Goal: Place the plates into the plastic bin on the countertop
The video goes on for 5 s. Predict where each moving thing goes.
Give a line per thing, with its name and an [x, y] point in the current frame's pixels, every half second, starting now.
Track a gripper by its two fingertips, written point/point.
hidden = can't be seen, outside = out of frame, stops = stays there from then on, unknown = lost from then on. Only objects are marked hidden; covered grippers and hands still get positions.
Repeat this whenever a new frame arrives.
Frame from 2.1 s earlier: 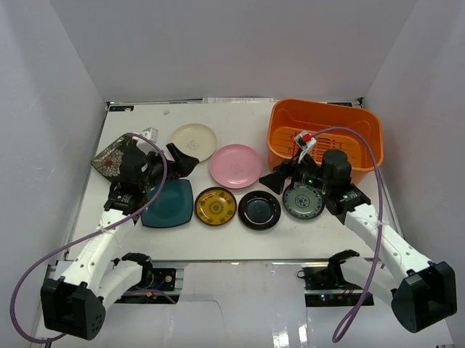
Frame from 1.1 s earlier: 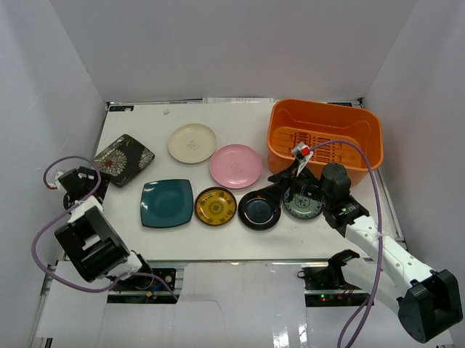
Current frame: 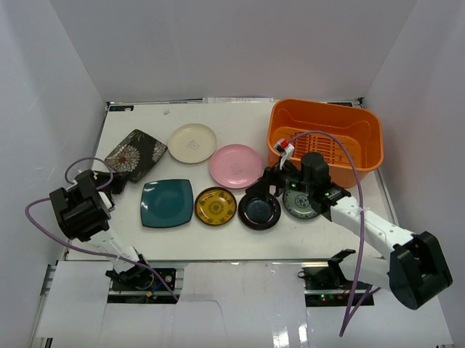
black square floral plate: [136, 155] [168, 144] [212, 160] [249, 149] [318, 126] [307, 140] [299, 141] stops
teal square plate: [167, 203] [167, 203] [167, 203] [167, 203] [167, 203] [167, 203] [167, 203] [167, 203] [167, 203] [167, 204] [178, 183]
robot's left gripper: [128, 171]/[128, 171] [167, 150]/[167, 150] [196, 172]/[196, 172] [199, 160]/[209, 157] [203, 162]/[217, 165] [189, 167]/[208, 165] [153, 192]/[172, 184] [134, 200]/[149, 186] [163, 169]/[180, 166] [175, 161]/[194, 164] [169, 156]/[190, 157]
robot's right gripper: [245, 190]/[257, 180] [227, 148]/[242, 138] [233, 153]/[245, 148] [255, 139]/[255, 139] [348, 119]/[349, 120] [316, 130]/[331, 137] [318, 107]/[342, 111] [217, 170]/[224, 166] [185, 178]/[195, 172] [181, 187]/[187, 184] [180, 189]/[181, 189]

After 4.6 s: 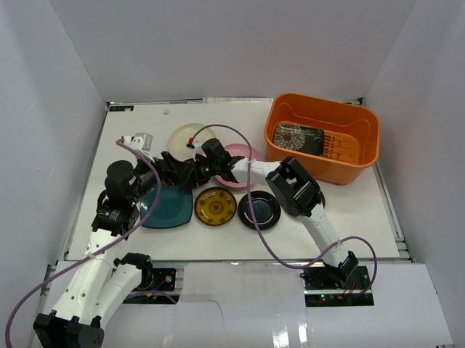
teal square plate: [166, 204] [181, 179] [239, 140] [308, 129] [311, 142] [313, 143] stops
pink round plate: [238, 166] [238, 166] [238, 165] [238, 165] [238, 165] [239, 167] [240, 167] [231, 136] [272, 126] [317, 142] [316, 143]
cream round plate: [193, 143] [193, 143] [193, 143] [193, 143] [194, 142] [191, 139] [169, 122] [159, 107] [205, 109] [267, 112] [306, 120]
robot's left gripper: [175, 161]/[194, 163] [167, 153]/[188, 154] [165, 143]/[184, 141] [179, 165]/[193, 153] [173, 161]/[184, 147] [177, 154]/[177, 154] [146, 127]/[146, 127] [134, 132]/[134, 132] [181, 121]/[181, 121] [240, 122]/[240, 122] [286, 109]/[286, 109]
robot's right gripper: [180, 189]/[186, 186] [179, 186]/[179, 186] [270, 113]/[270, 113] [336, 134]/[337, 134] [330, 130]/[346, 142] [258, 139]/[261, 138] [214, 178]/[222, 170] [212, 166]/[212, 166] [286, 95]/[286, 95] [298, 131]/[316, 131] [353, 114]/[353, 114]

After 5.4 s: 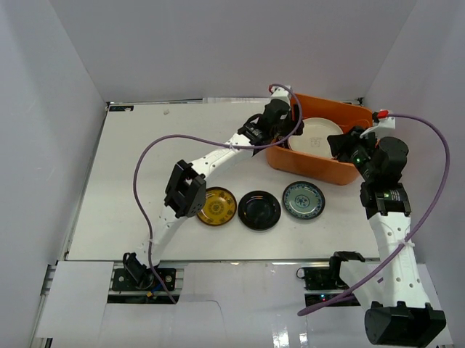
black round plate: [259, 210] [259, 210] [259, 210] [260, 194] [269, 154] [312, 136] [313, 140] stops
yellow patterned plate: [216, 206] [216, 206] [216, 206] [217, 206] [219, 203] [230, 178] [278, 128] [310, 131] [310, 137] stops
robot's left gripper: [284, 123]/[302, 124] [212, 142]/[232, 142] [186, 211]/[205, 205] [193, 210]/[205, 206] [198, 206]/[198, 206] [205, 175]/[205, 175] [259, 121]/[259, 121] [286, 124]/[298, 123] [251, 142]/[266, 143] [259, 207]/[270, 208] [286, 198]/[286, 198]
robot's right gripper: [328, 136]/[331, 137] [257, 209]/[269, 204] [272, 221]/[283, 223] [276, 213]/[276, 214] [304, 138]/[304, 138] [326, 140]/[330, 142] [345, 118]/[345, 118] [334, 140]/[334, 140] [322, 142]/[323, 143] [304, 152]/[308, 152] [298, 158]/[302, 158]

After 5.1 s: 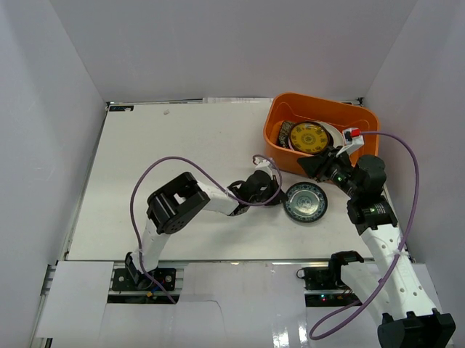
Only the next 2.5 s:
blue patterned plate: [305, 202] [276, 199] [263, 176] [275, 135] [312, 139] [310, 138]
robot's left gripper: [286, 197]/[286, 197] [246, 200]/[246, 200] [235, 186]/[235, 186] [217, 165]/[237, 169] [192, 164]/[215, 169] [191, 163]/[215, 169]
robot's right gripper: [298, 158]/[302, 158] [278, 174]/[295, 169] [274, 181]/[274, 181] [292, 135]/[292, 135] [326, 131]/[340, 139] [313, 131]/[333, 132]

